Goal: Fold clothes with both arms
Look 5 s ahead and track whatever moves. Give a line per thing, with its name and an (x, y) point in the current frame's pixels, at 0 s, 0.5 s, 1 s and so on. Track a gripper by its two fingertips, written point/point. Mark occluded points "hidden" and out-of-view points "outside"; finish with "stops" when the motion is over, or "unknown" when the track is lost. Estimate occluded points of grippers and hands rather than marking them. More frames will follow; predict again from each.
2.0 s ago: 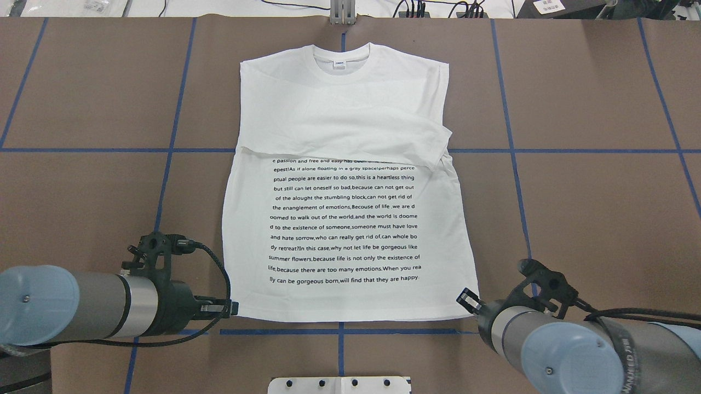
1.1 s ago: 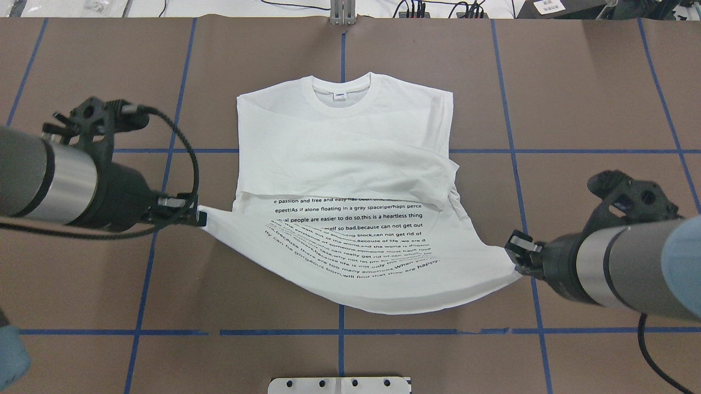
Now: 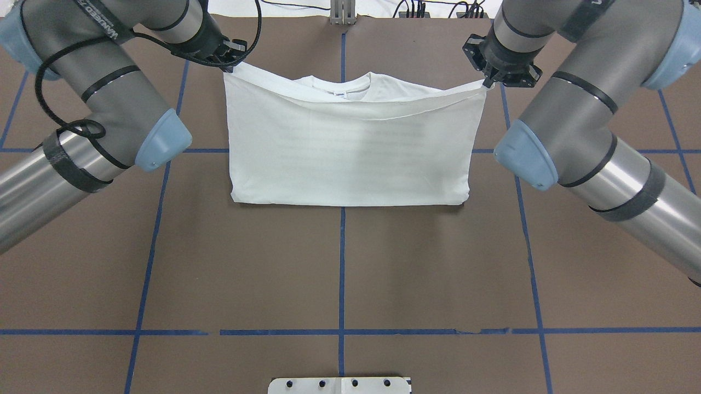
white T-shirt: (349, 141) (344, 140) (344, 140) (344, 141) (344, 141) (344, 141) (344, 141) (337, 142) (299, 143) (274, 131) (264, 126)
robot's left gripper: (229, 68)/(230, 68) (231, 67)/(232, 67) (229, 76)/(231, 76) (212, 88)/(242, 94) (207, 136)/(243, 142) (224, 175)/(257, 177) (234, 182)/(256, 183) (240, 182)/(240, 183) (182, 141)/(183, 142) (165, 92)/(166, 93) (150, 62)/(166, 69)
robot's right gripper: (488, 83)/(488, 83) (460, 67)/(460, 67) (458, 75)/(459, 75) (450, 63)/(477, 71) (453, 61)/(493, 69) (453, 61)/(493, 69) (452, 61)/(492, 69) (451, 60)/(491, 69) (450, 61)/(490, 69) (431, 71)/(470, 80) (388, 95)/(425, 108)

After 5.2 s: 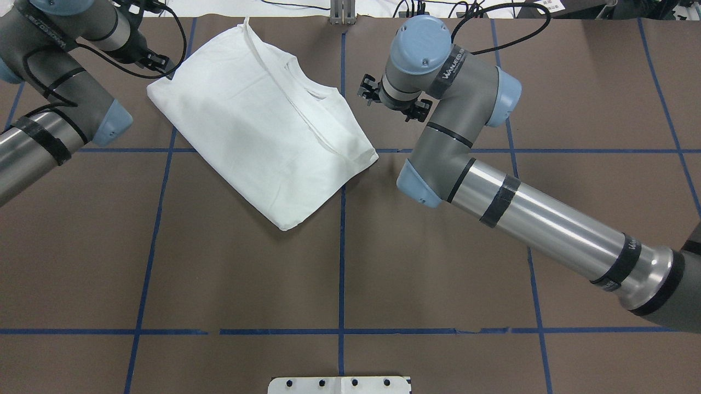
white T-shirt: (262, 125) (262, 125) (262, 125) (262, 125) (262, 125) (262, 125) (263, 124) (265, 123) (285, 138) (318, 162) (325, 176)
robot's right gripper: (372, 102)/(407, 116) (349, 117)/(373, 127) (351, 123)/(371, 129) (355, 128)/(374, 132) (355, 133)/(373, 136) (356, 136)/(371, 138) (359, 137)/(369, 138) (364, 134)/(365, 134) (380, 130)/(380, 130) (404, 197)/(405, 197) (391, 245)/(393, 245)

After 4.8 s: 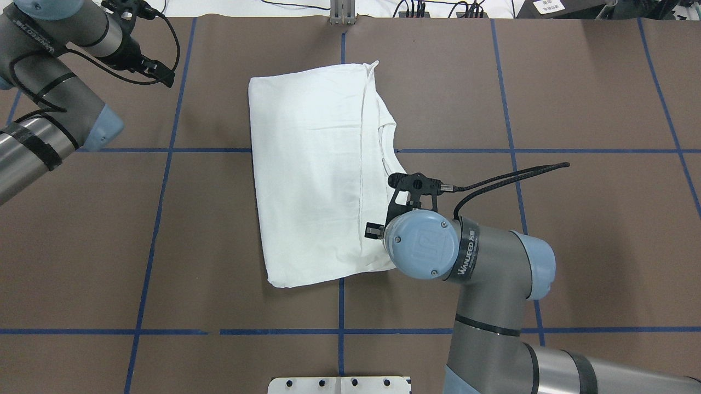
robot's right gripper: (396, 232)/(397, 232) (384, 244)/(399, 246) (355, 238)/(396, 234) (356, 252)/(395, 238) (361, 266)/(398, 251) (377, 262)/(389, 256) (385, 254)/(388, 252) (425, 262)/(430, 260) (422, 279)/(450, 268) (377, 221)/(417, 210) (345, 181)/(382, 173)

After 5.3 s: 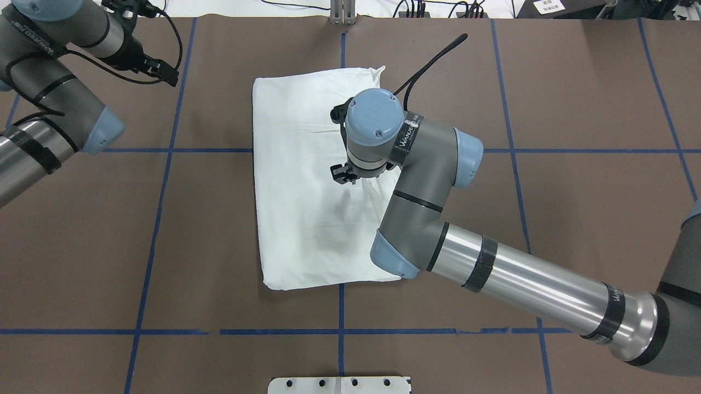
robot's left gripper: (140, 69)/(175, 82) (140, 69)/(174, 82) (140, 69)/(175, 83) (140, 70)/(175, 83) (141, 71)/(175, 84) (143, 71)/(177, 84) (163, 105)/(198, 114) (211, 183)/(247, 183) (248, 242)/(283, 237) (257, 267)/(292, 262) (264, 271)/(292, 267)
robot's right gripper: (352, 180)/(376, 173) (357, 186)/(375, 180) (366, 185)/(369, 184) (395, 186)/(395, 186) (412, 190)/(418, 189) (395, 187)/(426, 179) (396, 196)/(439, 195) (397, 224)/(438, 233) (393, 232)/(433, 245) stops

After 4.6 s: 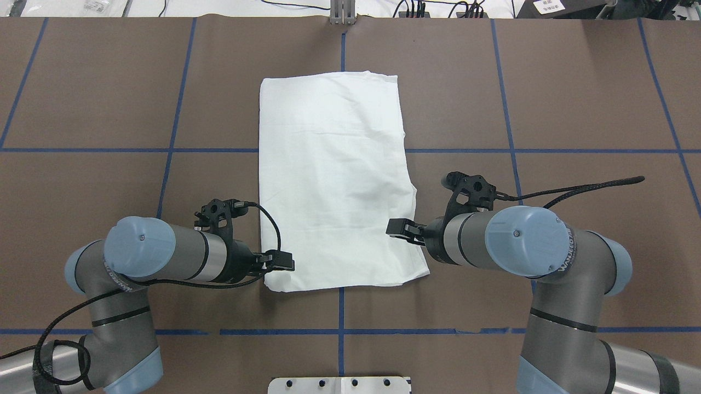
white T-shirt: (337, 183) (337, 183) (337, 183) (337, 183) (337, 183) (337, 183) (337, 183) (337, 187) (337, 207) (336, 228) (335, 224)
robot's left gripper: (258, 269)/(293, 265) (269, 272)/(291, 269) (280, 273)/(286, 272) (285, 273)/(285, 272) (285, 273)/(285, 272) (285, 273)/(286, 273) (285, 273)/(286, 273) (285, 273)/(286, 273) (287, 276)/(288, 276) (281, 301)/(281, 301) (272, 272)/(273, 272)
robot's right gripper: (393, 232)/(433, 245) (393, 233)/(433, 246) (396, 242)/(435, 258) (393, 259)/(427, 287) (387, 262)/(415, 295) (380, 256)/(407, 288) (381, 256)/(406, 285) (383, 263)/(393, 275) (393, 263)/(395, 265) (409, 276)/(411, 279) (399, 256)/(402, 258)

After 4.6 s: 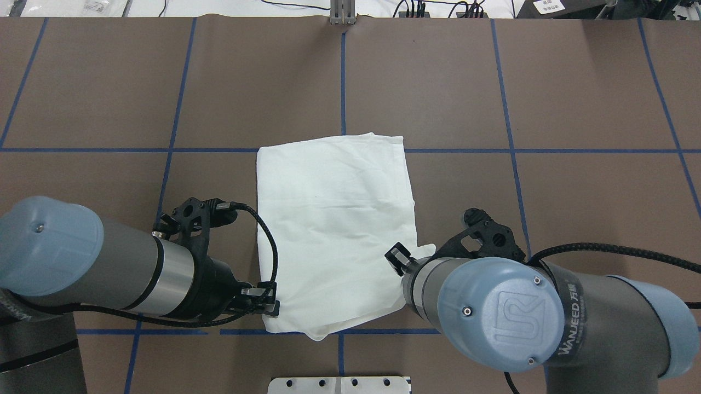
white T-shirt: (336, 233) (335, 220) (334, 207) (333, 197) (332, 194) stops
robot's left gripper: (276, 306)/(277, 306) (272, 251)/(273, 251) (272, 189)/(273, 189) (268, 161)/(269, 161) (262, 147)/(273, 148) (241, 142)/(280, 145) (250, 161)/(287, 168) (265, 182)/(302, 190) (261, 140)/(298, 145) (222, 73)/(260, 79) (189, 52)/(226, 61)
robot's right gripper: (409, 277)/(412, 280) (393, 243)/(396, 245) (379, 200)/(382, 202) (375, 171)/(378, 173) (366, 149)/(382, 158) (363, 125)/(400, 143) (364, 132)/(404, 145) (372, 129)/(413, 138) (373, 130)/(414, 138) (369, 139)/(409, 149) (364, 154)/(396, 171)

